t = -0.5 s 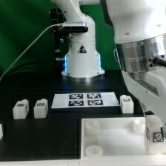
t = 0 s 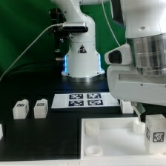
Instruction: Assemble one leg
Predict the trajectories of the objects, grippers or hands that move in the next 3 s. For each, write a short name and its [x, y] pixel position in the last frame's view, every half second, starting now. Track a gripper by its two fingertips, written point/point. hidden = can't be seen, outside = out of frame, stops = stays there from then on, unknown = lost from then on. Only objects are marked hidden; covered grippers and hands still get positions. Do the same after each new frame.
white square tabletop: [121, 139] [121, 139] [121, 139] [121, 139] [121, 139] [122, 137] [123, 135]
gripper: [148, 123]/outside [143, 130]/outside [148, 130]/outside [146, 129]/[164, 130] [148, 126]/[159, 132] [154, 125]/[157, 133] [155, 125]/[152, 133]

